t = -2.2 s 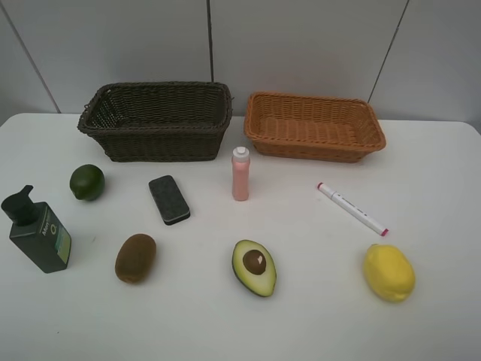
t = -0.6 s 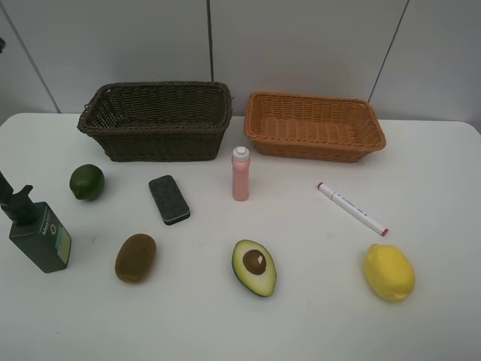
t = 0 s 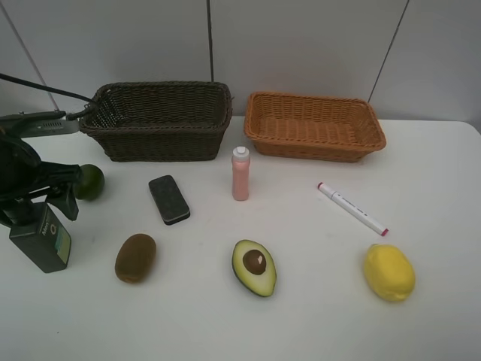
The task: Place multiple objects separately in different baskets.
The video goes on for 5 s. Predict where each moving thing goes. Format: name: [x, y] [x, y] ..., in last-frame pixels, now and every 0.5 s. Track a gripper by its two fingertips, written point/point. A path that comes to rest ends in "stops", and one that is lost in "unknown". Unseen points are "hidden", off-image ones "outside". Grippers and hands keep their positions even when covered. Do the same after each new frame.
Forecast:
dark green pump bottle: [39, 232] [42, 233] [51, 133] [90, 86] [138, 110] [171, 120] stops
left gripper: [14, 227]/[74, 220] [24, 227]/[59, 227] [29, 126]/[67, 125] [71, 80]/[100, 78] [99, 90]/[129, 86] [79, 81]/[125, 73] [40, 122]/[97, 110] [60, 185]/[120, 170] [137, 206]/[183, 191] [147, 209]/[190, 192] [153, 208]/[191, 193]

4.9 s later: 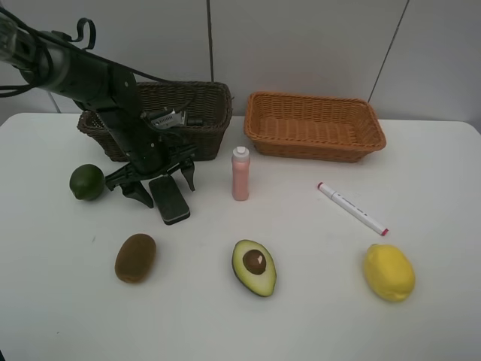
black board eraser: [169, 199] [170, 199] [165, 180] [161, 99] [164, 56] [170, 98] [173, 103] [175, 107] stops
left gripper: [152, 208]/[193, 190] [155, 208]/[184, 198] [148, 188]/[181, 180] [144, 103]/[178, 96] [148, 57]/[176, 54] [130, 90]/[169, 87] [88, 110]/[137, 112] [42, 139]/[99, 143] [23, 169]/[80, 169] [53, 177]/[101, 175] [67, 181]/[110, 179]

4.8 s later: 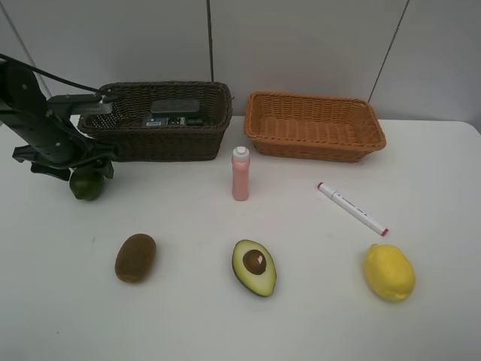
green lime: [87, 182] [84, 178] [86, 167] [194, 104] [273, 106] [287, 114] stops
left gripper: [67, 180]/[111, 178] [67, 183]/[108, 181] [71, 177]/[109, 176] [180, 111]/[215, 110] [256, 103]/[292, 103] [256, 114]/[295, 111] [234, 110]/[278, 109] [161, 122]/[218, 122] [39, 236]/[103, 255] [80, 268]/[138, 278] [106, 277]/[159, 282]

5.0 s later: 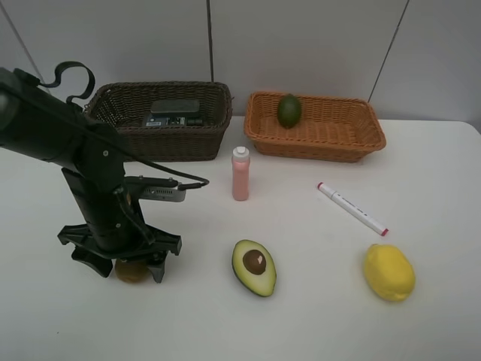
brown kiwi: [135, 258] [130, 238] [190, 142] [254, 103] [275, 121] [277, 128] stops
left gripper: [106, 277]/[159, 282] [110, 258]/[151, 263] [178, 158]/[212, 161] [244, 116]/[274, 114] [255, 118]/[291, 111] [236, 103]/[278, 102] [88, 93]/[127, 91] outside outside outside outside

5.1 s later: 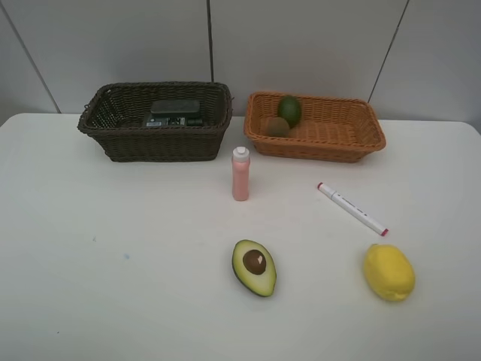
white marker with pink ends: [352, 209] [352, 209] [352, 209] [352, 209] [352, 209] [352, 209] [352, 209] [349, 211] [328, 113] [283, 50] [213, 48]
right gripper: outside outside outside [446, 218]/[479, 217] [392, 207]/[440, 203] [351, 220]/[391, 202] [338, 227]/[374, 207] [345, 220]/[357, 212] [324, 126]/[335, 123] [279, 67]/[290, 67] [208, 69]/[220, 69]

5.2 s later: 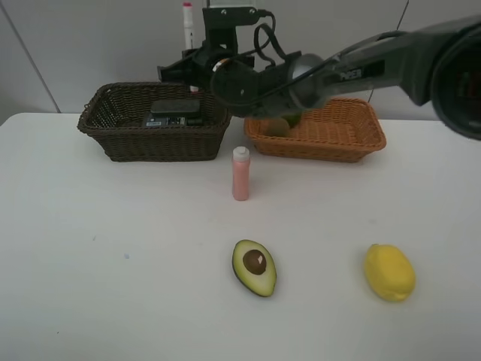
white marker with pink ends: [190, 47] [192, 110] stops
pink bottle with white cap: [240, 174] [240, 174] [240, 174] [240, 174] [240, 174] [240, 174] [237, 153] [231, 117] [225, 80] [205, 72] [210, 117]
right gripper: [186, 69]/[197, 69] [180, 95]/[218, 98] [184, 98]/[231, 101] [213, 137]/[264, 140] [220, 165]/[267, 155] [226, 171]/[266, 160] [225, 148]/[260, 140] [220, 106]/[250, 101] [215, 64]/[240, 63] [195, 61]/[218, 63] [179, 81]/[214, 86]

